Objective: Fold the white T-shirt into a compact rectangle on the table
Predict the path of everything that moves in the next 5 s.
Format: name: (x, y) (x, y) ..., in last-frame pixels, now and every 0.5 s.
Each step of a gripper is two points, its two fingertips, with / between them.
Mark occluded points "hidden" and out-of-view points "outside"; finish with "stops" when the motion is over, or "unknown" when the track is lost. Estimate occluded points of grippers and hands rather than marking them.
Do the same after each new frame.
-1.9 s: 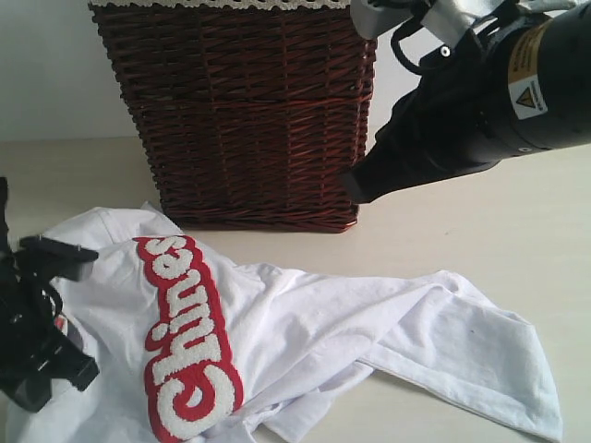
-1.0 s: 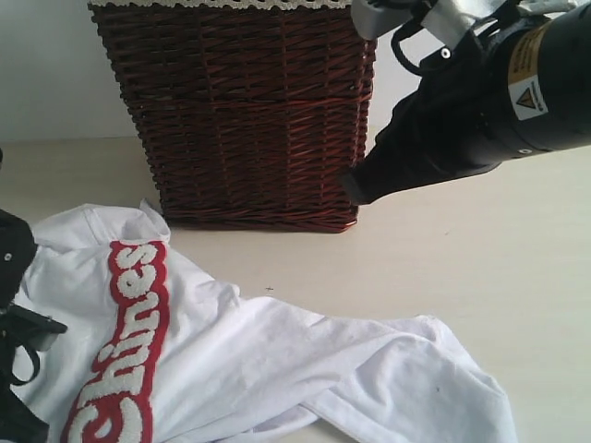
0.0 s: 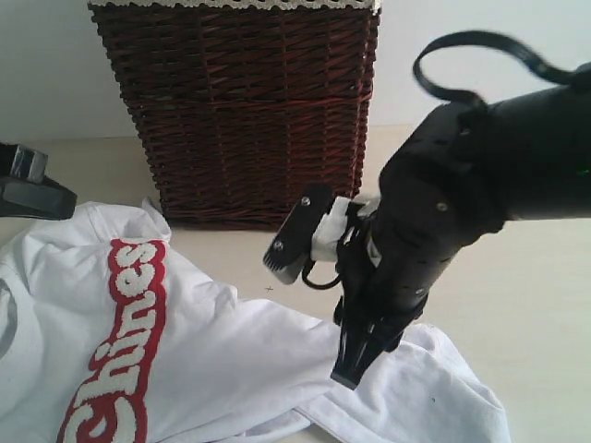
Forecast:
white T-shirt with red lettering: (196, 362) (199, 360) (182, 363) (165, 366) (148, 369) (148, 369) (182, 360) (214, 347) (204, 333) (208, 337) (209, 336)
robot's left gripper: (76, 209)/(76, 209) (56, 178)/(56, 178) (56, 176)/(57, 176) (57, 178)/(58, 178) (58, 181)/(58, 181) (65, 186)/(65, 186) (72, 198)/(73, 198) (71, 196)/(72, 196) (70, 198)/(70, 199) (71, 212)/(72, 212) (79, 288)/(80, 288)
robot's right gripper: (357, 344)/(373, 307) (367, 360)/(368, 354) outside outside (409, 306)/(419, 281) (426, 432)/(434, 404) outside/(428, 438) (397, 254)/(398, 252) (417, 173)/(442, 128) (332, 354)/(346, 303) (347, 343)/(347, 341)

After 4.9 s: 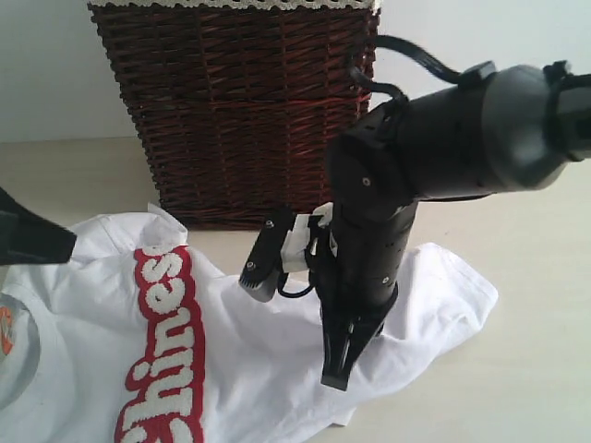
white T-shirt with red lettering: (208, 337) (211, 332) (215, 326) (214, 326) (208, 334) (198, 341) (181, 346) (166, 351) (166, 351) (166, 351) (154, 348)
robot's left gripper: (74, 254)/(75, 255) (105, 409)/(106, 409) outside outside outside outside outside outside (102, 153)/(103, 153) (107, 152)/(108, 152) (117, 165)/(117, 164)
robot's right gripper: (346, 343)/(348, 336) (304, 249)/(305, 247) (300, 236)/(307, 222) (294, 233)/(317, 191) (304, 243)/(326, 201) (304, 243)/(327, 202) (304, 243)/(327, 202) (425, 173)/(458, 143) (385, 296)/(411, 274) (404, 357)/(432, 333) (365, 334)/(366, 333)

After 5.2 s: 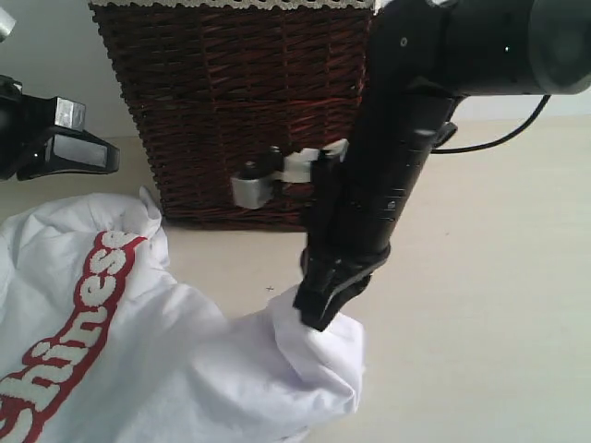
white T-shirt with red lettering: (146, 346) (120, 349) (115, 348) (111, 345) (111, 345) (111, 345) (117, 344) (175, 318) (197, 300) (203, 295) (226, 284)
robot's left gripper: (121, 163)/(121, 163) (66, 79)/(66, 78) (58, 68)/(59, 68) (62, 70)/(62, 69) (67, 69)/(68, 69) (69, 70)/(70, 70) (72, 74)/(73, 74) (87, 79)/(87, 79) (88, 82)/(89, 82) (111, 145)/(112, 145) (194, 331)/(194, 331)
robot's right gripper: (313, 324)/(314, 323) outside outside outside outside outside outside (419, 236)/(420, 234) (385, 70)/(387, 68) (412, 176)/(413, 174) (454, 95)/(456, 92)

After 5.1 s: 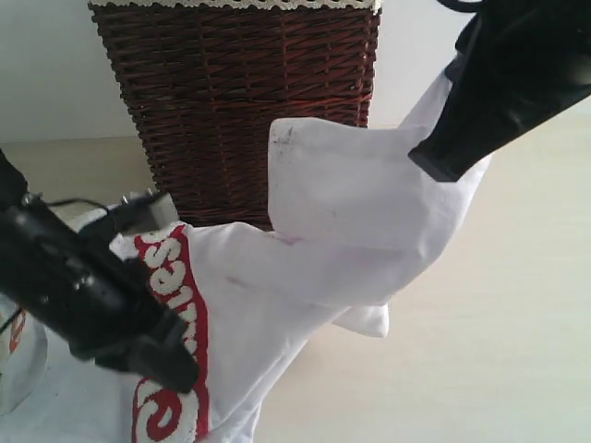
white T-shirt with red lettering: (231, 281) (274, 257) (305, 259) (328, 276) (351, 292) (310, 318) (229, 355) (223, 355) (222, 354) (227, 342) (237, 330)
robot's left gripper: (197, 386)/(197, 386) outside (137, 413)/(138, 413) (212, 427)/(212, 428) (147, 429)/(148, 429) (81, 416)/(82, 416) (2, 392)/(2, 392) (33, 251)/(34, 251) (78, 245)/(79, 245) (118, 247)/(119, 247) outside
robot's right gripper: (460, 75)/(462, 72) outside outside outside outside outside (498, 242)/(505, 222) (430, 370)/(436, 325) (395, 367)/(397, 350) (374, 256)/(374, 254) (354, 183)/(355, 181)

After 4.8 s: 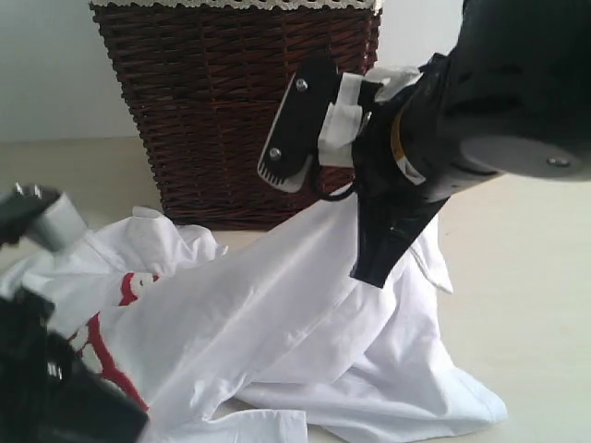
white T-shirt with red lettering: (235, 332) (238, 328) (241, 320) (246, 309) (249, 302) (227, 294) (197, 270) (200, 305) (214, 341) (225, 348) (235, 355)
robot's left gripper: (139, 417)/(140, 417) (340, 441)/outside (407, 416)/(407, 417) (321, 333)/(321, 333) (358, 412)/(359, 412) (391, 407)/(392, 407) (335, 302)/(336, 302) outside outside outside outside
robot's right gripper: (375, 195)/(376, 193) (352, 189)/(353, 187) (337, 160)/(338, 158) (310, 113)/(312, 111) (295, 83)/(297, 81) (286, 79)/(288, 77) (278, 64)/(280, 62) (408, 237)/(409, 235) (463, 229)/(495, 184) (420, 190)/(452, 154) (438, 202)/(445, 195)

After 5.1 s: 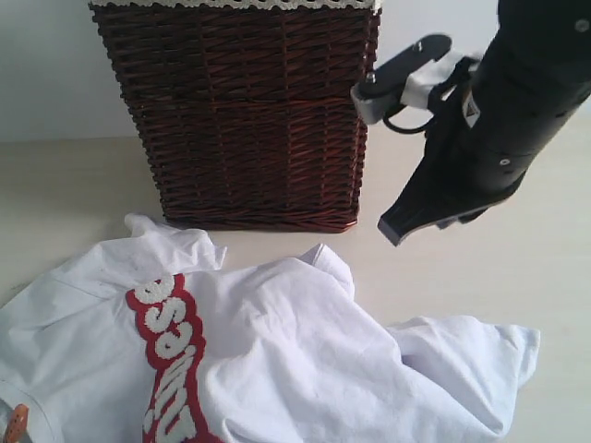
white T-shirt with red lettering: (235, 355) (235, 355) (235, 355) (235, 355) (235, 355) (214, 335) (203, 325) (203, 325) (199, 329) (199, 333) (199, 334)
robot's left gripper: outside outside outside (118, 369)/(119, 370) (128, 252)/(128, 252) (81, 227)/(81, 227) (101, 186)/(101, 186) outside outside outside outside
robot's right gripper: (431, 228)/(437, 223) (383, 233)/(389, 229) (380, 218)/(386, 215) (380, 211)/(385, 207) (378, 205)/(384, 201) (380, 203)/(386, 200) (438, 251)/(451, 245) (424, 167)/(439, 163) (408, 173)/(423, 170) stops

